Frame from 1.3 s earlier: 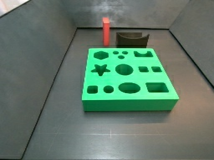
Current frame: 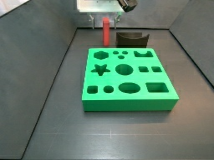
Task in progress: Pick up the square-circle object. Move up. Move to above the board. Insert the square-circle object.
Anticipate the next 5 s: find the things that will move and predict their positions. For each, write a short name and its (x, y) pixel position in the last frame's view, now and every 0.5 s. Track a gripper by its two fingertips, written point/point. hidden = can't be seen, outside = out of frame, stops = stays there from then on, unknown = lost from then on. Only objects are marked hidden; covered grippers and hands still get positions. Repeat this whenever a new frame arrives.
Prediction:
red square-circle peg: (106, 32) (105, 31) (103, 31) (103, 26) (104, 15) (108, 4) hidden hidden hidden hidden hidden
gripper: (115, 28)/(96, 28) (109, 29)/(101, 29) (108, 28)/(100, 28) (108, 26)/(99, 26) (110, 13)/(101, 13) outside outside outside outside outside outside

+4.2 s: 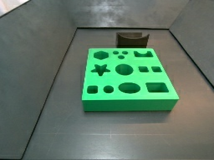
red square-circle peg: hidden hidden hidden (95, 0) (96, 13) (97, 34) (98, 56) (99, 61) (96, 68) (99, 71) (103, 73)
gripper: outside outside outside outside (107, 5)/(93, 1) (102, 35)/(96, 28) (102, 58)/(101, 49) (101, 63)/(101, 54) (97, 71)/(98, 61) (97, 75)/(98, 65) (104, 75)/(104, 65)

